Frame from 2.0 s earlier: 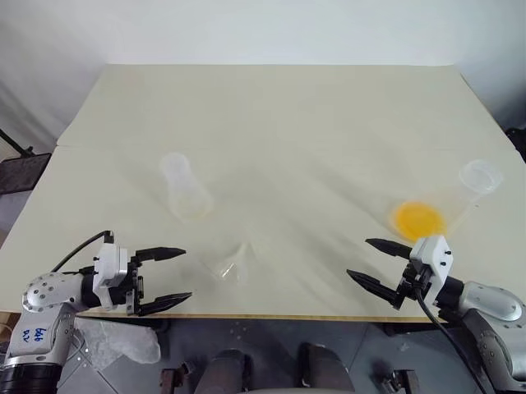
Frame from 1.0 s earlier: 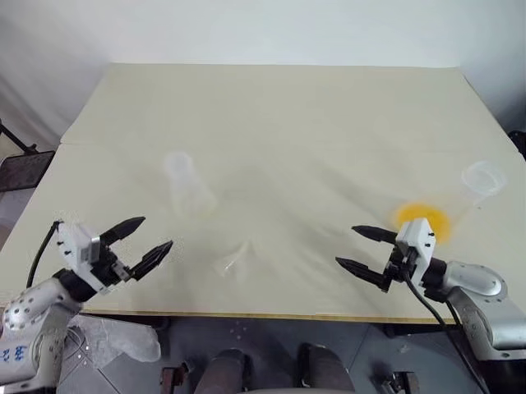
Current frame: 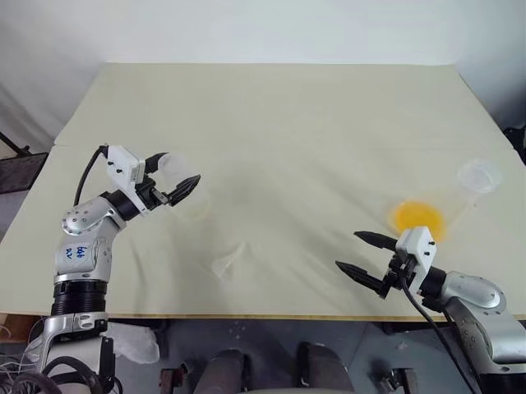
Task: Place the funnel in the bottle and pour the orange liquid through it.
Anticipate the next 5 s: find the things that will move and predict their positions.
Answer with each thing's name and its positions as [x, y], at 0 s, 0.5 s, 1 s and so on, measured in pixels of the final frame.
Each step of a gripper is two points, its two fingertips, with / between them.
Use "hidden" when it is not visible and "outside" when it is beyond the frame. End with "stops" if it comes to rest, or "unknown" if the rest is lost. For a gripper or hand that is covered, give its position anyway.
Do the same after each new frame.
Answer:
small translucent conical flask: [187, 188] [188, 188] [279, 171] [304, 197] [314, 205] [310, 204] [294, 200] [291, 209] [283, 208] stops
clear funnel: [233, 263] [233, 263] [233, 263] [233, 263] [233, 263] [233, 263] [233, 263] [233, 263] [228, 261] [228, 261] [235, 233]
large clear plastic bottle: [445, 204] [445, 204] [453, 205] [456, 206] [458, 207] [458, 207] [456, 206] [455, 206] [445, 204] stops
left gripper: [170, 154]/[201, 175] [186, 159]/[203, 172] [284, 138]/[296, 162] [317, 167]/[325, 193] [330, 176]/[338, 202] [323, 168]/[334, 203] [285, 162]/[293, 192] [241, 171]/[251, 199] [180, 226]/[187, 259] [198, 238]/[205, 273] [215, 211]/[220, 235]
right gripper: [353, 233]/[334, 262] [355, 234]/[336, 262] [379, 229]/[357, 260] [389, 234]/[363, 265] [393, 236]/[364, 268] [394, 228]/[366, 260] [394, 227]/[367, 259] [393, 222]/[367, 256] [390, 227]/[367, 261] [383, 228]/[363, 262] [385, 224]/[364, 260]

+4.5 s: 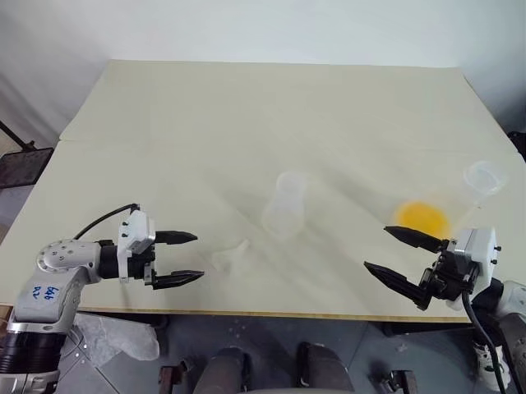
clear funnel: [228, 261] [235, 233] [242, 204] [257, 174] [261, 164] [259, 159] [263, 164] [267, 169] [276, 172] [284, 167] [287, 169]
left gripper: [198, 238]/[205, 273] [215, 211]/[220, 235] [231, 184]/[234, 196] [250, 159]/[253, 165] [256, 149]/[258, 154] [256, 148]/[257, 153] [260, 155]/[261, 160] [264, 162]/[265, 166] [276, 165]/[278, 170] [285, 157]/[287, 163] [283, 158]/[285, 178]
right gripper: [383, 228]/[363, 262] [385, 224]/[364, 260] [386, 221]/[364, 258] [386, 215]/[363, 253] [385, 214]/[361, 253] [381, 215]/[356, 253] [379, 216]/[354, 253] [377, 216]/[352, 253] [376, 218]/[350, 254] [372, 219]/[347, 255] [372, 220]/[346, 254]

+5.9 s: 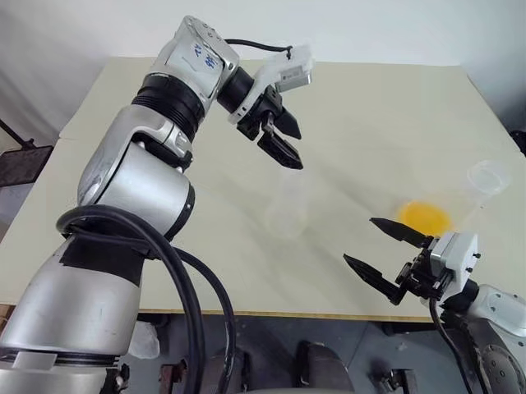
large clear plastic bottle: [450, 204] [450, 204] [454, 206] [446, 204] [446, 204] [448, 204] [449, 204] [447, 192] [405, 155] [382, 128] [373, 118]
left gripper: [301, 139]/[302, 168] [268, 150]/[270, 180] [233, 170]/[236, 202] [238, 189]/[241, 228] [242, 191]/[248, 230] [245, 190]/[251, 230] [244, 187]/[251, 227] [243, 183]/[249, 222] [244, 174]/[248, 212] [242, 169]/[247, 206] [243, 170]/[248, 208]
right gripper: [369, 219]/[343, 254] [392, 216]/[360, 247] [428, 219]/[388, 240] [472, 247]/[423, 250] [498, 195]/[445, 196] [491, 165]/[445, 168] [487, 167]/[440, 170] [487, 158]/[445, 161] [424, 114]/[384, 135] [376, 98]/[345, 124] [356, 105]/[332, 116]

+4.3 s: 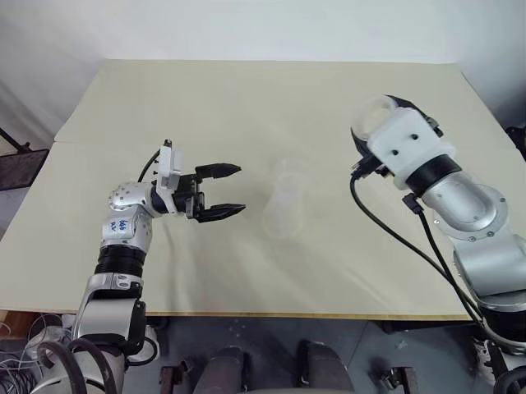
large clear plastic bottle: [385, 132] [377, 122] [368, 112] [360, 105] [355, 110] [353, 109] [353, 106] [349, 103] [346, 101] [342, 99] [340, 96]
right gripper: [384, 95]/[351, 127] [364, 102]/[337, 119] [344, 109]/[323, 111] [328, 117]/[311, 107] [322, 125]/[305, 115] [320, 126]/[303, 117] [319, 126]/[302, 117] [315, 128]/[297, 119] [313, 128]/[295, 119] [310, 129]/[292, 120] [308, 129]/[289, 120]

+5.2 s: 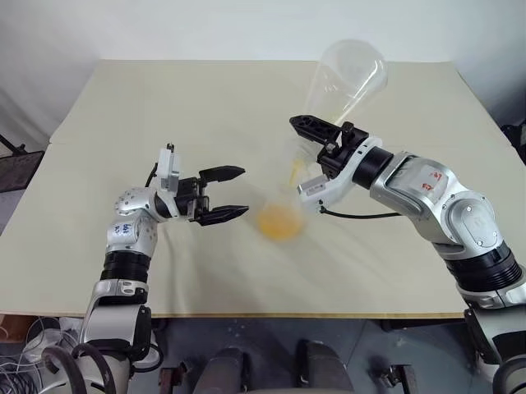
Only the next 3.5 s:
large clear plastic bottle: [339, 95] [339, 93] [340, 91] [384, 89] [405, 121] [417, 162] [422, 169] [422, 168]
left gripper: [246, 170]/[250, 207] [246, 168]/[251, 205] [247, 163]/[251, 200] [241, 162]/[243, 199] [238, 165]/[240, 202] [235, 168]/[237, 206] [240, 169]/[242, 207] [242, 172]/[244, 209]
right gripper: [307, 129]/[288, 120] [307, 127]/[289, 118] [307, 121]/[289, 111] [372, 65]/[334, 90] [412, 85]/[371, 107] [443, 126]/[403, 133] [461, 125]/[420, 132] [469, 113]/[428, 121]

